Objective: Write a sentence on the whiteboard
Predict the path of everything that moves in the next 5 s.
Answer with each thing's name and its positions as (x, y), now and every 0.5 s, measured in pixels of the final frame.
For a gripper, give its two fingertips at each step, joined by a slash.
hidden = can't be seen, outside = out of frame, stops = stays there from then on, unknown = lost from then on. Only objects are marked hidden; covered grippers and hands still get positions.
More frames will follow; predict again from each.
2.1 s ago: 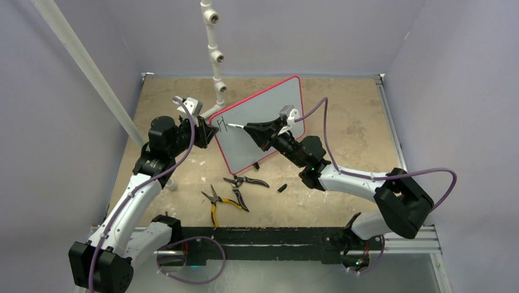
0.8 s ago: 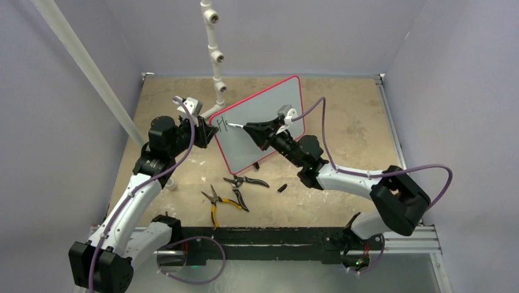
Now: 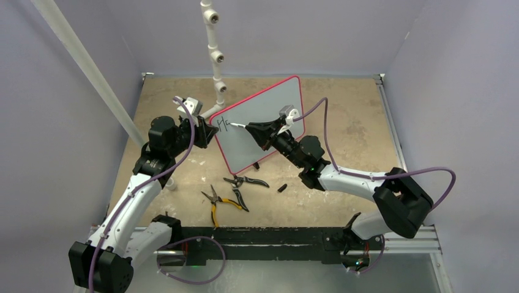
robot's left gripper: (215, 127)/(217, 128) (215, 127)/(217, 128) (215, 127)/(217, 128) (215, 127)/(217, 128) (215, 127)/(217, 128) (212, 126)/(219, 130) (211, 105)/(224, 112) (223, 101)/(234, 107) (226, 102)/(232, 106) stops
robot's right gripper: (247, 124)/(249, 123) (247, 122)/(248, 121) (246, 121)/(247, 120) (246, 121)/(247, 120) (247, 124)/(248, 123) (250, 125)/(251, 124) (258, 128)/(259, 127) (257, 125)/(258, 124) (250, 117)/(251, 116) stops

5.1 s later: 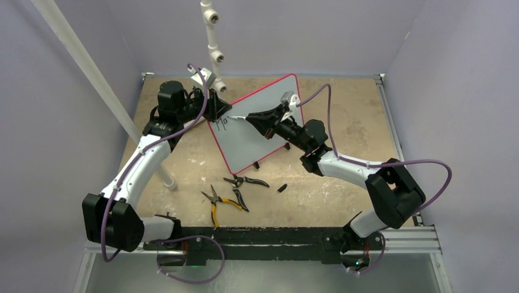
white marker pen: (244, 118) (248, 129) (249, 128) (246, 121) (245, 120) (248, 119) (248, 122) (248, 124) (251, 121) (251, 119) (253, 118)
robot's right gripper: (247, 116)/(248, 114) (251, 125)/(252, 124) (254, 126)/(254, 125) (249, 118)/(250, 117) (249, 116)/(249, 116) (252, 116)/(253, 116) (251, 120)/(252, 119) (250, 121)/(251, 121) (254, 119)/(254, 118) (255, 117)/(256, 117) (256, 115)/(257, 114)

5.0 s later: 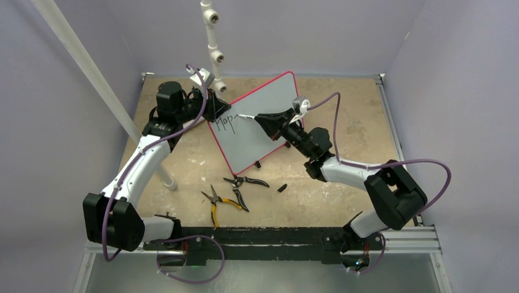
white marker pen: (253, 117) (252, 121) (252, 124) (255, 124) (260, 124) (264, 123) (264, 115) (264, 110) (262, 107) (261, 105) (262, 112)
robot's left gripper: (228, 104)/(230, 105) (228, 103)/(230, 105) (227, 103)/(229, 105) (228, 104)/(230, 105) (223, 100)/(233, 107) (229, 95)/(240, 103) (235, 99)/(240, 103) stops
robot's right gripper: (257, 115)/(257, 114) (254, 114)/(254, 114) (255, 122)/(255, 121) (259, 119)/(260, 118) (264, 122)/(265, 121) (268, 125)/(269, 123) (268, 116)/(269, 115) (268, 109)/(269, 108) (266, 104)/(267, 103) (264, 102)/(265, 102) (265, 110)/(265, 109)

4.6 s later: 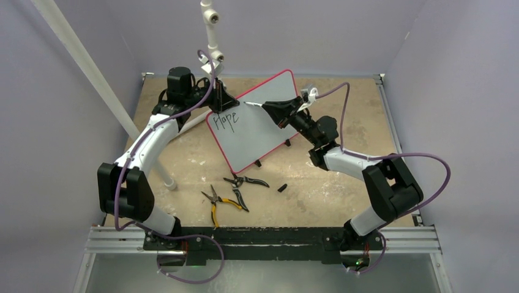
white marker pen: (260, 104) (262, 114) (264, 118) (260, 112) (260, 112) (262, 108) stops
robot's right gripper: (264, 103)/(265, 102) (265, 112)/(266, 111) (268, 116)/(269, 115) (263, 110)/(264, 109) (263, 109)/(264, 108) (266, 107)/(267, 106) (268, 107)/(268, 107) (267, 103)/(268, 102) (267, 110)/(268, 109) (268, 109)/(269, 108) (268, 103)/(269, 103)

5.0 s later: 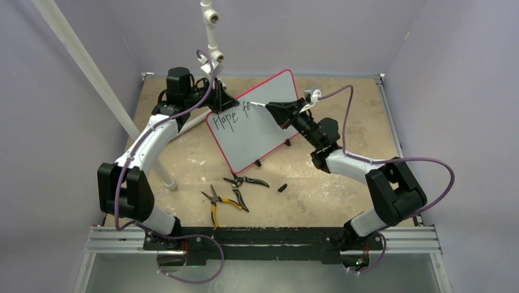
white marker pen: (264, 105) (264, 105) (265, 105) (268, 107) (269, 111) (269, 109) (270, 106) (271, 103) (281, 105) (293, 111) (302, 115)
robot's left gripper: (238, 101)/(239, 102) (238, 101)/(239, 102) (238, 101)/(239, 102) (238, 101)/(239, 102) (238, 101)/(239, 102) (238, 101)/(239, 102) (238, 101)/(239, 102) (238, 101)/(239, 102) (237, 96)/(247, 104) (255, 90)/(264, 98) (262, 95)/(263, 96)
robot's right gripper: (268, 103)/(268, 103) (267, 104)/(268, 103) (268, 103)/(269, 102) (272, 107)/(273, 106) (273, 111)/(274, 111) (272, 104)/(273, 104) (273, 102)/(274, 101) (273, 101)/(274, 101) (285, 103)/(286, 102) (296, 112)/(297, 111) (308, 113)/(309, 113)

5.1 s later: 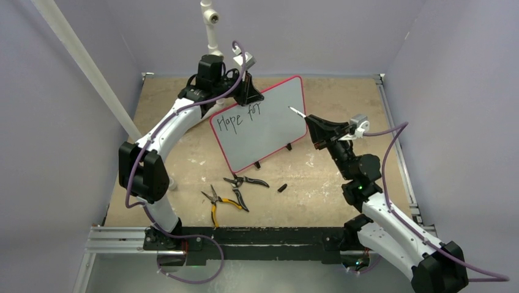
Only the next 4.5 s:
white marker pen: (304, 116) (298, 122) (288, 116) (282, 108) (281, 110) (281, 118) (281, 117) (283, 117) (285, 117) (288, 117)
robot's right gripper: (308, 116)/(309, 115) (302, 122)/(303, 121) (292, 114)/(293, 113) (285, 107)/(286, 106) (285, 107)/(286, 106) (285, 118)/(286, 117) (285, 116)/(286, 115) (286, 112)/(287, 112) (289, 115)/(290, 114) (291, 117)/(292, 116)

